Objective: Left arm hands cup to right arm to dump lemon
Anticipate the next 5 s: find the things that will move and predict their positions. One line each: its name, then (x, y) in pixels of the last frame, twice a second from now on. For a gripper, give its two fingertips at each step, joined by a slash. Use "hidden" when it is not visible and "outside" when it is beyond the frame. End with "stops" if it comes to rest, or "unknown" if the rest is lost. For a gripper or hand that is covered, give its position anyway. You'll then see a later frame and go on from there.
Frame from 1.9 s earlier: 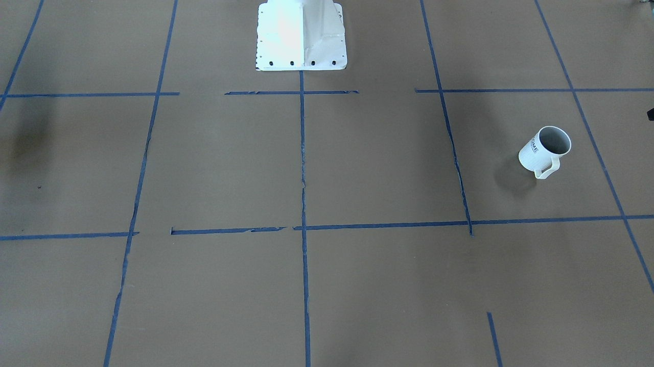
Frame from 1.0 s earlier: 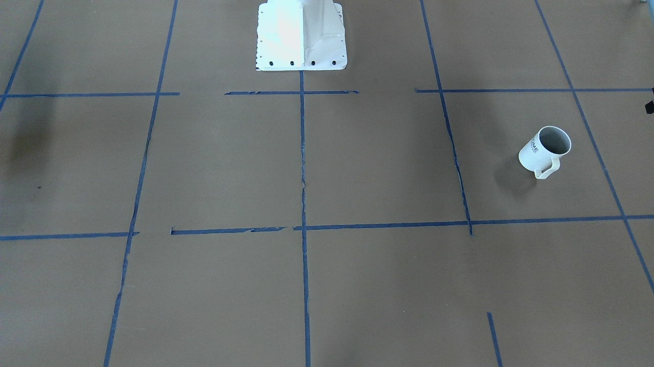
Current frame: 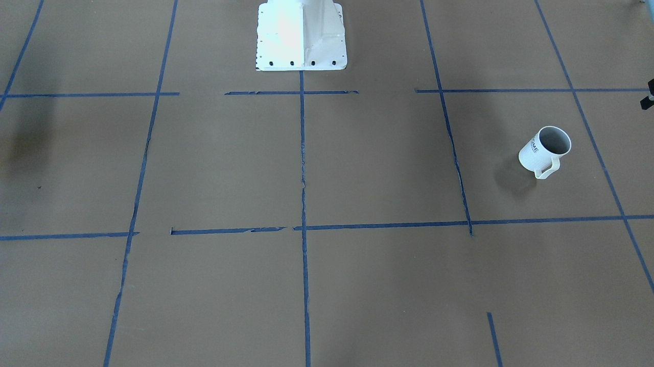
white mug: (545, 152) (545, 152) (545, 152) (545, 152) (545, 152) (545, 152) (525, 153) (482, 157) (440, 160) (378, 152) (336, 151)
yellow-green lemon: hidden hidden hidden hidden hidden hidden hidden hidden hidden (350, 146) (337, 149)
robot's left gripper: outside/(640, 107) outside/(626, 99) (623, 146)/(589, 139) (593, 150)/(561, 145) (585, 149)/(553, 144) (568, 148)/(549, 146) (555, 149)/(553, 149) (527, 156)/(526, 156) (442, 154)/(441, 154) (380, 138)/(378, 139) (341, 142)/(339, 142)
robot's right gripper: outside outside outside outside outside outside outside (24, 157)/outside (124, 166)/(78, 186) (184, 158)/(139, 179) (211, 156)/(166, 173)

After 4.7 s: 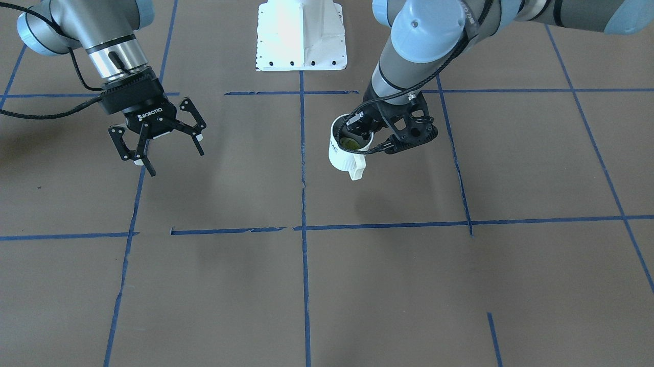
white mug: (349, 147) (327, 153) (305, 160) (283, 166) (271, 149) (263, 137) (260, 131) (258, 128) (255, 125) (216, 131) (153, 140)
yellow-green lemon: (350, 146) (328, 152) (306, 158) (283, 164) (271, 147) (264, 135) (261, 130) (258, 126) (255, 123) (216, 130) hidden
robot's left gripper: (365, 137)/(364, 138) (328, 144)/(326, 145) (308, 158)/(306, 158) (296, 157)/(294, 158) (285, 141)/(283, 141) (277, 130)/(276, 130) (274, 123)/(272, 123) (272, 116)/(268, 117) (282, 108)/(249, 113) (307, 104)/(261, 107) (323, 105)/(278, 109)
robot's right gripper: (196, 158)/(151, 177) (223, 152)/(178, 168) (256, 133)/(214, 148) (268, 126)/(226, 140) (272, 125)/(232, 138) (273, 124)/(233, 138) (274, 124)/(234, 138) (272, 126)/(236, 138) (271, 126)/(236, 138) (247, 132)/(209, 141) (167, 151)/(123, 157)

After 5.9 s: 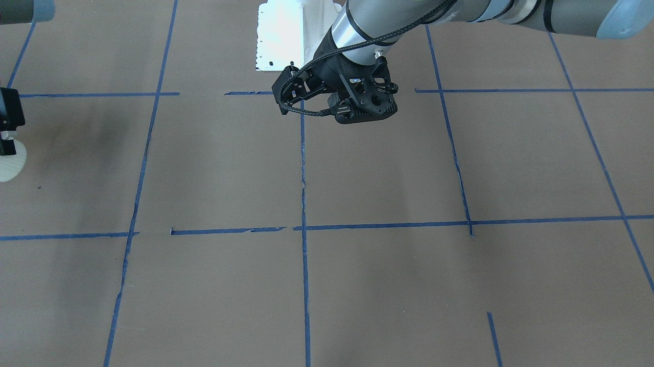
white mug: (4, 161) hidden hidden hidden hidden hidden hidden hidden hidden (0, 190) (43, 194)
robot's right gripper: outside outside outside outside outside outside outside outside outside outside outside/(18, 204)

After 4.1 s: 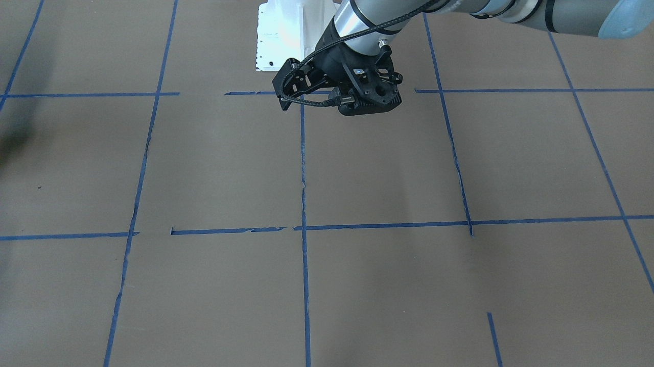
white mug: hidden (0, 190) (64, 195) (135, 202) (186, 192) (227, 176) (261, 161) (265, 158) (265, 156) stops
robot's left gripper: (326, 105)/(281, 109) (328, 107)/(283, 111) (331, 111)/(287, 115) (331, 114)/(287, 118) (328, 119)/(283, 124) (311, 131)/(265, 138) (300, 132)/(258, 139) (298, 135)/(261, 142) (296, 139)/(263, 146) (283, 143)/(278, 144) (286, 141)/(283, 142)
robot's right gripper: outside outside (35, 213)/(43, 210) (168, 214)/(141, 212) (237, 185)/(197, 187) (267, 172)/(227, 174) (279, 168)/(239, 170) (281, 165)/(240, 167) (282, 163)/(241, 165) stops

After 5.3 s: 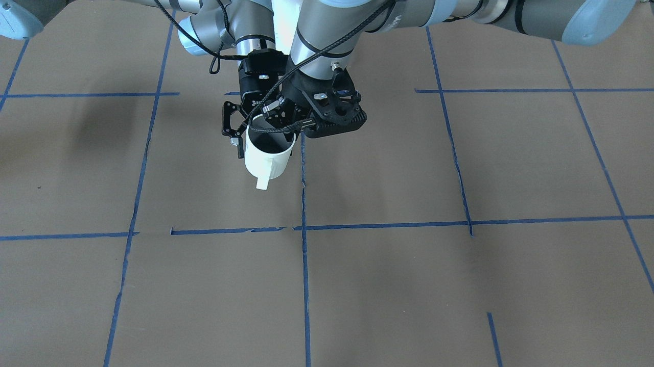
white mug: (269, 151) (340, 148) (411, 145) (461, 145) (505, 145) (537, 146) (540, 151) (544, 156) stops
robot's left gripper: (295, 140)/(293, 140) (346, 129)/(344, 129) (428, 133)/(426, 133) (509, 137)/(507, 137) (540, 124)/(538, 124) (557, 140)/(555, 140) (565, 144)/(556, 147) (601, 129)/(575, 134) (652, 122)/(618, 119) outside/(632, 93) outside/(632, 90)
robot's right gripper: (284, 157)/(239, 160) (283, 158)/(238, 161) (252, 176)/(205, 183) (167, 194)/(113, 205) (88, 196)/(31, 210) (50, 187)/outside (32, 182)/outside outside outside outside outside

